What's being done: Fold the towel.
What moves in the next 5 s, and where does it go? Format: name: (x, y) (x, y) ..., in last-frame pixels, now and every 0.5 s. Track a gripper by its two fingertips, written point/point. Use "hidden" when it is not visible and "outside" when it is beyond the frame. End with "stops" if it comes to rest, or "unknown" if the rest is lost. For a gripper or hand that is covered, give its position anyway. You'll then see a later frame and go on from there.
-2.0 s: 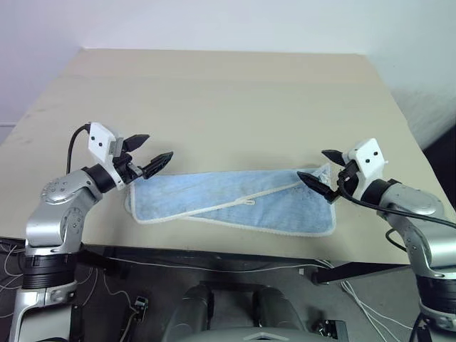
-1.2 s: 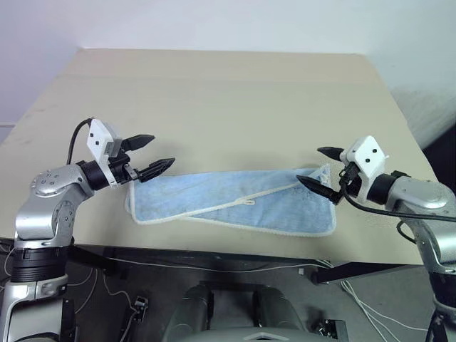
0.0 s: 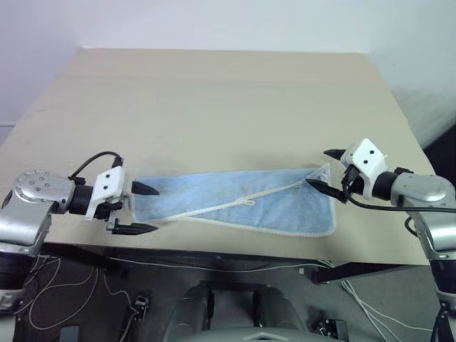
light blue towel: (235, 199) (235, 199) (235, 199) (235, 199) (235, 199) (235, 199) (234, 197) (234, 197) (232, 168) (230, 139) (227, 100)
left gripper: (160, 193)/(159, 228) (159, 190)/(146, 219) (150, 205)/(129, 234) (147, 216)/(122, 246) (146, 218)/(130, 238) (142, 222)/(140, 224) (145, 217)/(142, 221) (144, 219)/(142, 224) (134, 164)/(132, 168) (124, 109)/(122, 112) (108, 47)/(107, 50)
right gripper: (323, 152)/(306, 180) (314, 147)/(295, 173) (315, 147)/(296, 172) (316, 149)/(297, 175) (316, 149)/(297, 174) (316, 148)/(296, 174) (314, 149)/(302, 179) (309, 152)/(306, 171) (321, 127)/(319, 141) (333, 103)/(332, 111) (350, 71)/(350, 76)

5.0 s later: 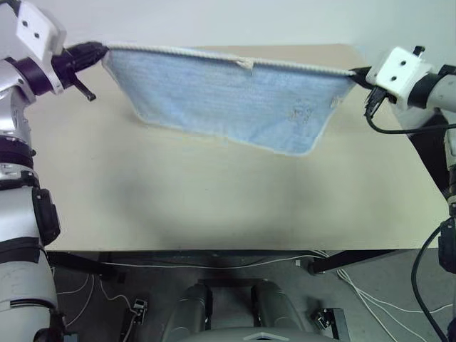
light blue towel: (227, 100) (222, 123) (218, 147) (219, 151) stops
left gripper: (108, 47)/(107, 50) (112, 86)/(112, 88) (117, 125)/(117, 127) (119, 131)/(124, 136) (110, 125)/(123, 135) (102, 119)/(122, 135) (115, 122)/(136, 141) (152, 133)/(168, 157) (161, 133)/(176, 158) (166, 135)/(180, 160) (168, 138)/(182, 163)
right gripper: (350, 71)/(350, 76) (330, 101)/(329, 106) (311, 132)/(309, 137) (314, 130)/(308, 140) (324, 118)/(312, 138) (334, 106)/(316, 135) (325, 137)/(308, 151) (311, 169)/(299, 160) (307, 179)/(296, 156) (295, 172)/(289, 145) (291, 158)/(290, 155)

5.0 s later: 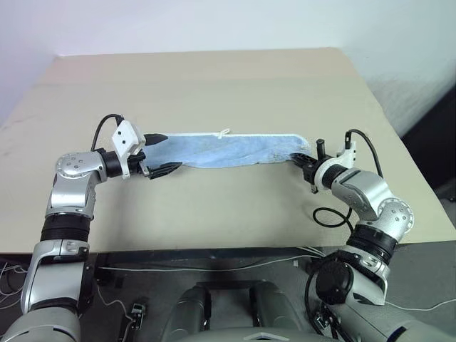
light blue towel: (220, 150) (233, 152) (242, 154) (243, 154) (243, 154) (257, 149) (248, 151) (236, 153) (231, 155) stops
left gripper: (168, 138)/(182, 163) (171, 139)/(184, 164) (171, 139)/(185, 165) (172, 139)/(186, 165) (173, 141)/(187, 166) (174, 144)/(187, 170) (175, 145)/(190, 170) (175, 145)/(190, 170) (174, 149)/(190, 170) (170, 160)/(190, 171) (167, 170)/(188, 170)
right gripper: (291, 158)/(290, 155) (320, 155)/(319, 151) (317, 162)/(316, 159) (324, 171)/(320, 158) (326, 164)/(323, 158) (346, 143)/(345, 139) (310, 134)/(308, 134) (268, 141)/(265, 148) (253, 145)/(243, 157) (258, 152)/(252, 158) (261, 157)/(259, 158)

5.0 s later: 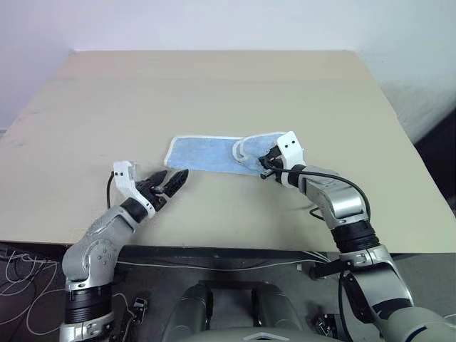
light blue towel: (231, 155) (231, 155) (231, 155) (231, 155) (239, 155) (239, 155) (239, 155) (239, 155) (239, 155) (247, 140) (264, 155)
left gripper: (167, 170)/(188, 170) (173, 165)/(188, 150) (175, 163)/(185, 145) (180, 157)/(181, 155) (195, 128)/(197, 126) (200, 150)/(204, 138) (178, 167)/(184, 143) (182, 162)/(187, 147) (186, 158)/(187, 155) (209, 101)/(210, 98) (283, 162)/(284, 164)
right gripper: (261, 157)/(259, 158) (261, 156)/(259, 157) (263, 152)/(261, 154) (256, 139)/(254, 142) (276, 161)/(274, 163) (285, 156)/(282, 158) (286, 155)/(284, 157) (287, 153)/(285, 156) (288, 152)/(286, 155) (298, 148)/(296, 150) (316, 153)/(315, 156)

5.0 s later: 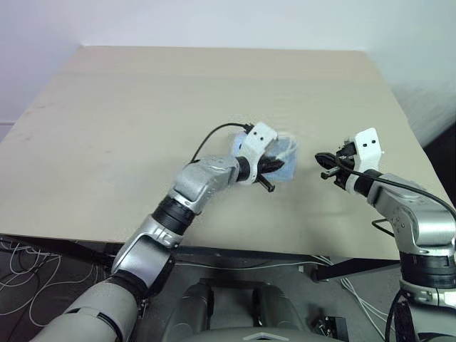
light blue towel: (264, 155) (264, 155) (265, 155) (263, 155) (262, 155) (260, 155) (257, 155) (261, 152) (296, 151) (329, 153) (348, 154)
left gripper: (283, 162)/(284, 164) (279, 147)/(296, 156) (246, 139)/(252, 142) (248, 151)/(250, 153) (216, 136)/(218, 138) (203, 139)/(205, 140) (208, 141)/(209, 143) (211, 143)/(212, 145) (217, 144)/(219, 146) (225, 145)/(227, 147) (231, 146)/(232, 148)
right gripper: (316, 153)/(315, 156) (318, 155)/(316, 157) (280, 140)/(278, 143) (264, 153)/(262, 155) (294, 140)/(283, 145) (298, 152)/(282, 147) (279, 171)/(265, 155) (281, 159)/(279, 155) (313, 155)/(311, 151) (344, 158)/(342, 153) (371, 177)/(372, 152)

